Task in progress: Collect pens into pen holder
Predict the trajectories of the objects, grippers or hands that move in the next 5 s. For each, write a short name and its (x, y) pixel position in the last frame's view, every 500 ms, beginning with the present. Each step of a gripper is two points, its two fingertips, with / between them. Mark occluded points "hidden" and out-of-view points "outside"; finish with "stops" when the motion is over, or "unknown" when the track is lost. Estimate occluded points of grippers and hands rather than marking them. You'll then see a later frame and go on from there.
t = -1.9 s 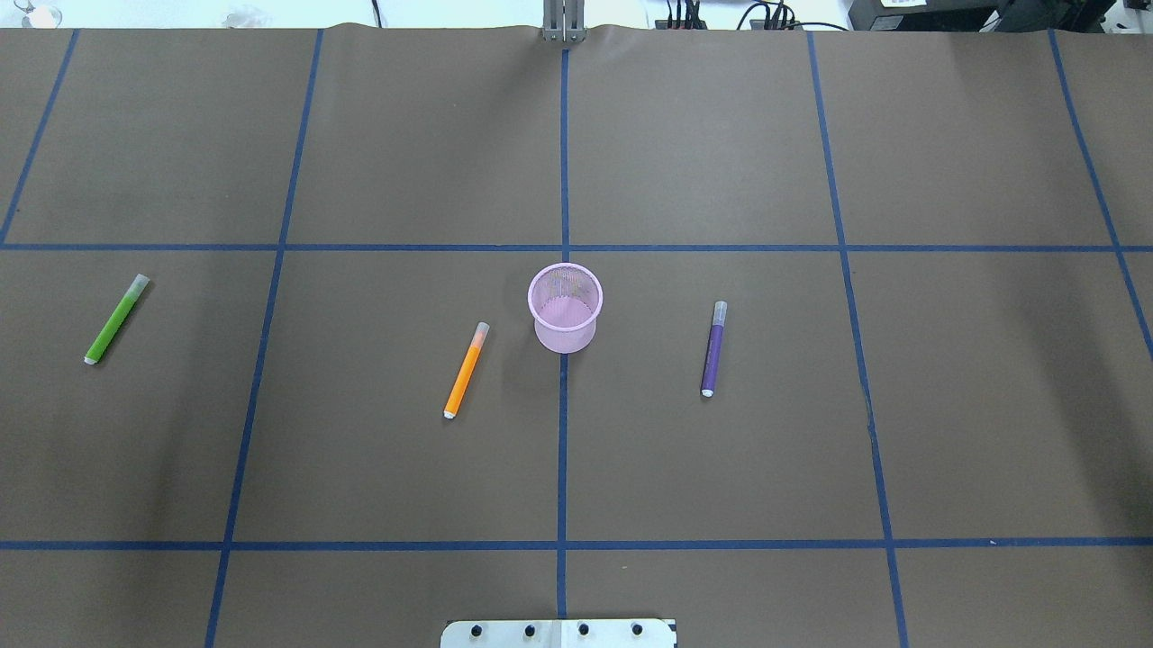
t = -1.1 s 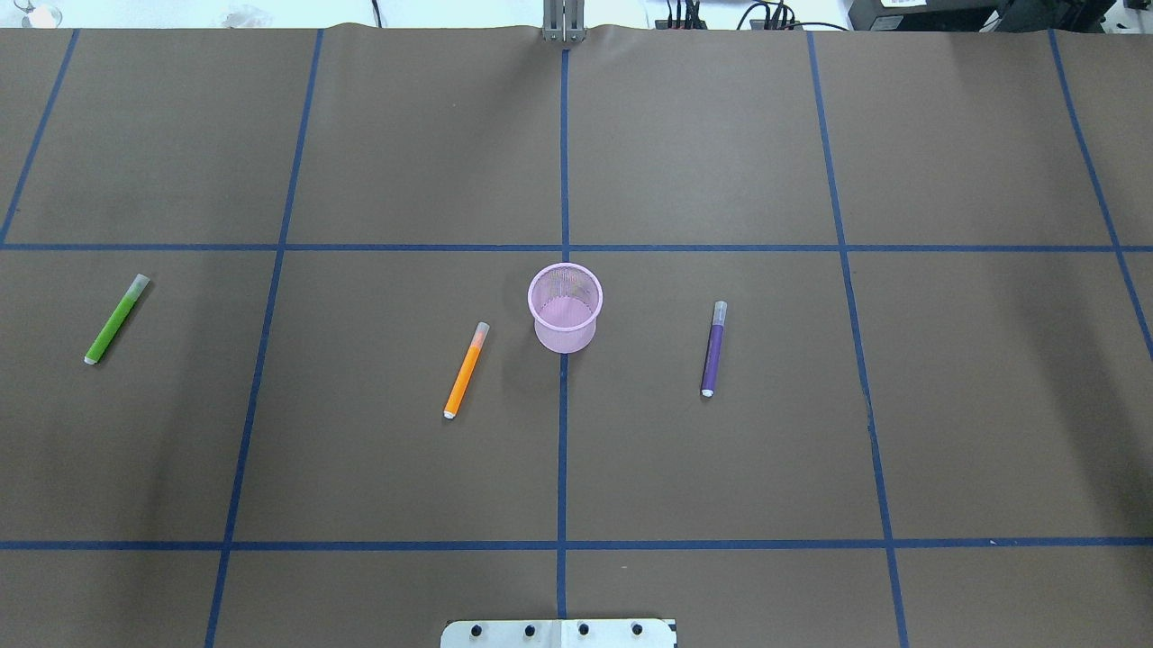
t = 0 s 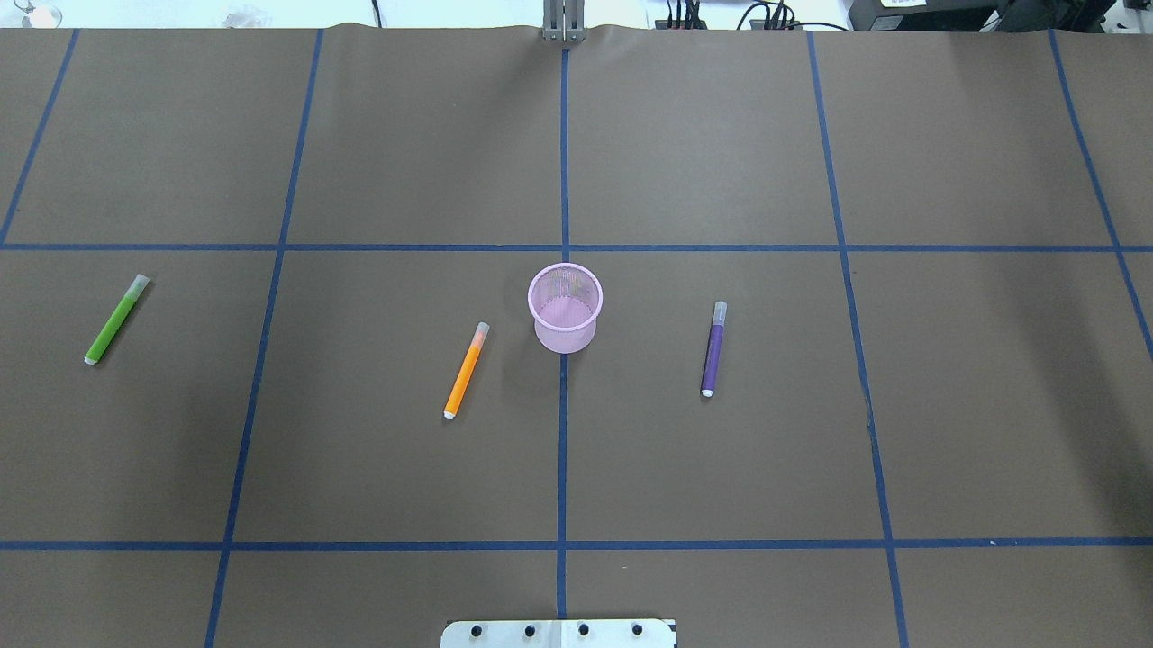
robot's left gripper: outside outside/(59, 226) (63, 241)/(124, 253) (88, 256)/(149, 269) (101, 272)/(159, 286) (105, 279)/(156, 292) (115, 285)/(149, 294) stops

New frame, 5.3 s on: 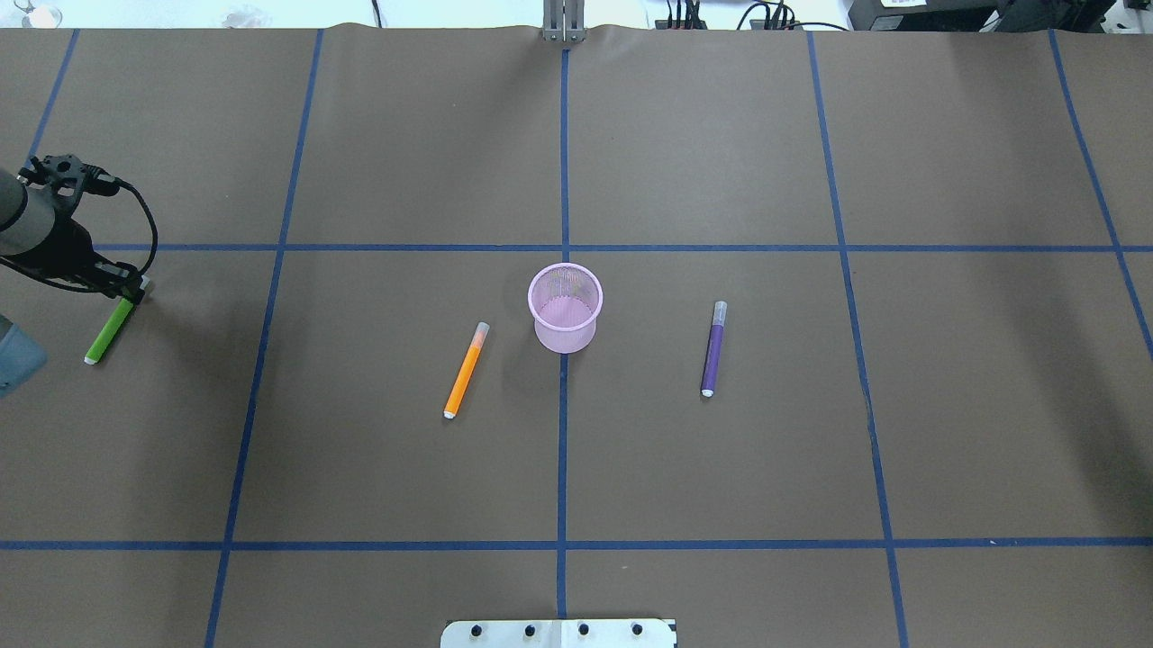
green pen: (117, 319) (117, 319) (117, 319) (117, 319) (117, 319) (118, 320) (127, 311) (163, 277) (265, 206) (346, 187) (355, 190)
robot's left gripper: (118, 293)/(141, 299) (119, 295)/(142, 301) (122, 296)/(144, 302) (122, 296)/(144, 302) (119, 302)/(142, 308) (124, 304)/(139, 308) (125, 305)/(135, 308) (165, 257)/(178, 257) (266, 180)/(279, 178) (342, 169)/(356, 166) (361, 174)/(374, 171)

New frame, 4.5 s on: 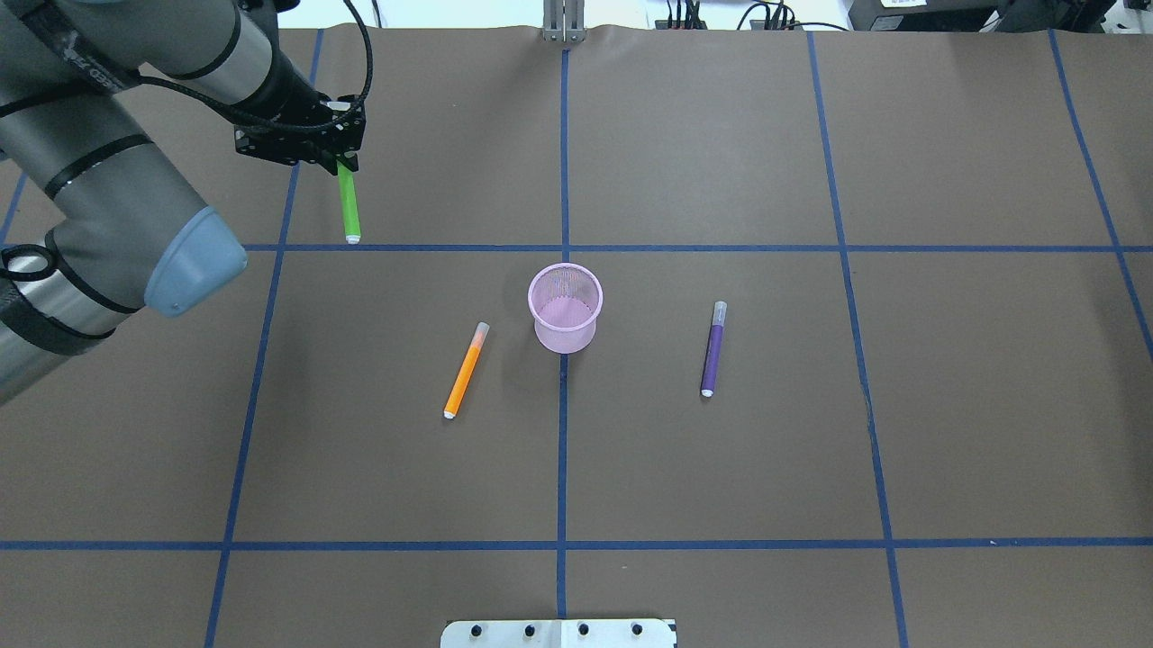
green pen: (346, 187) (354, 190) (363, 192) stops
robot's left gripper: (340, 168)/(353, 165) (360, 174)/(374, 171) stops

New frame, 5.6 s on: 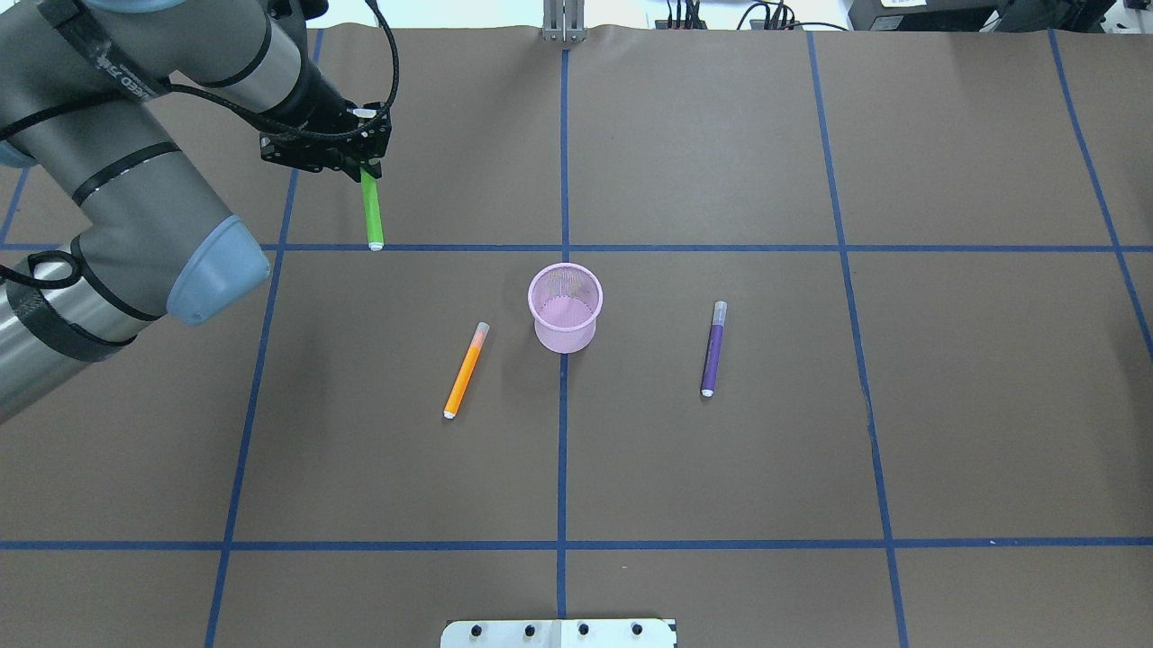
green pen: (369, 194) (369, 194) (434, 189) (507, 185) (545, 199) (551, 230) (558, 266) (558, 292) stops
yellow pen: hidden hidden hidden hidden hidden hidden (1151, 175) (1144, 170) (1114, 164) (1052, 166) (989, 169)
robot's left gripper: (364, 175)/(377, 173) (364, 176)/(377, 173) (389, 170)/(402, 167) (499, 163)/(513, 159) (532, 177)/(546, 173) (538, 214)/(551, 211) (548, 230)/(562, 228) (514, 239)/(575, 236) (462, 248)/(533, 252) (433, 287)/(500, 302) (427, 316)/(490, 332)
robot's right gripper: outside outside outside outside outside outside (1150, 151)/outside (1135, 138)/(1148, 141) (1100, 135)/(1113, 138) (1028, 135)/(1041, 139) (975, 138)/(988, 143)

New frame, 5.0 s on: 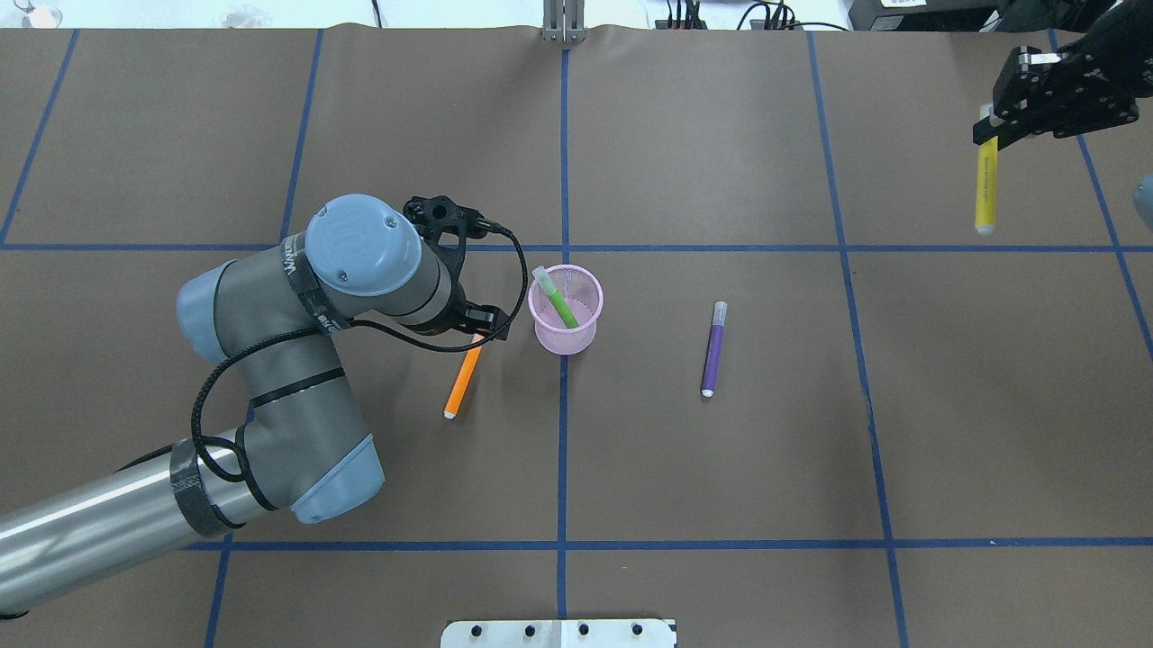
orange pen: (467, 371) (467, 371) (467, 371) (470, 373) (468, 359) (438, 289) (392, 205) (375, 171) stops
yellow pen: (987, 169) (938, 178) (907, 186) (903, 187) (896, 185) (852, 180) (722, 193) (628, 199) (593, 194) hidden hidden
robot's left gripper: (427, 316)/(490, 332) (438, 331)/(497, 347) (448, 346)/(499, 361) (467, 362)/(486, 367) (471, 360)/(482, 363) (437, 279)/(449, 281) (392, 194)/(404, 194) (372, 158)/(385, 158) stops
robot's right gripper: (973, 139)/(986, 143) (921, 148)/(934, 152) (893, 155)/(906, 159) (889, 156)/(902, 161) (888, 155)/(901, 159) (844, 144)/(857, 148) (710, 155)/(725, 158) (614, 172)/(629, 174) (579, 182)/(593, 183) (565, 221)/(578, 221) (554, 231)/(583, 231)

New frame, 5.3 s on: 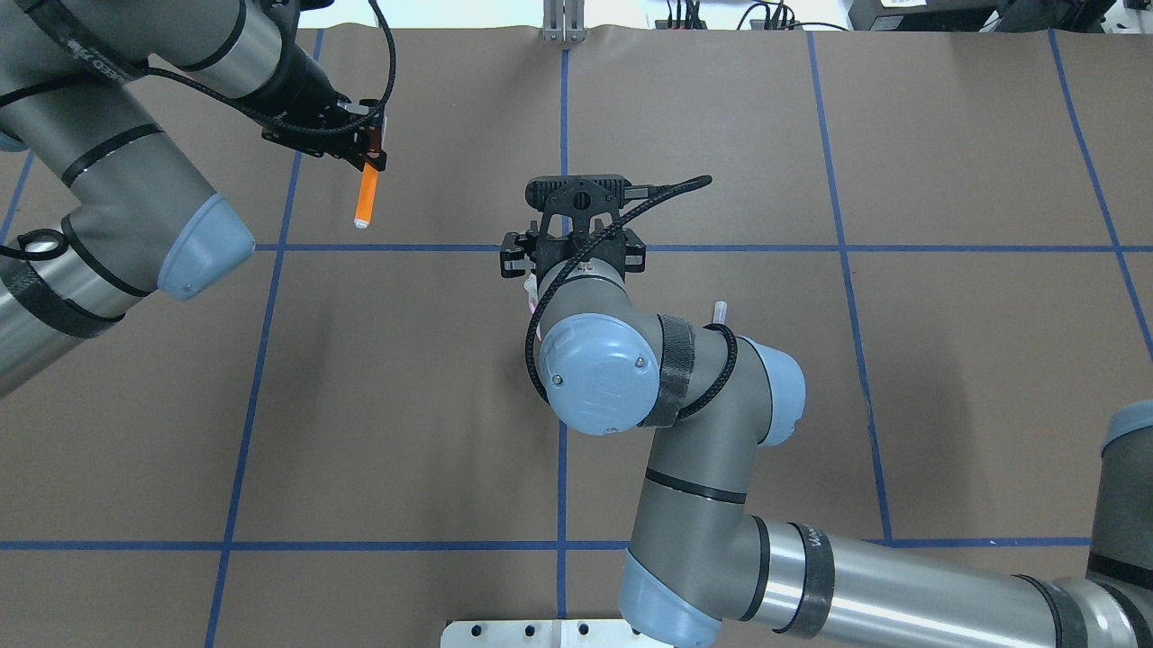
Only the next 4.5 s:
orange pen: (373, 171) (392, 152) (448, 125) (519, 178) (552, 223) (564, 249) (566, 255) (567, 261) (568, 281) hidden
robot's left gripper: (371, 165)/(383, 164) (388, 145)/(401, 144) (446, 113)/(460, 110) (516, 176)/(530, 174) (540, 207)/(554, 205) (557, 220)/(570, 218) (561, 231)/(575, 229) (559, 244)/(572, 242) (560, 258)/(581, 256) (542, 253)/(613, 249)
robot's right gripper: (537, 229)/(591, 227) (573, 210)/(647, 209) (687, 206)/(761, 209) (709, 228)/(781, 232) (711, 239)/(782, 244) stops

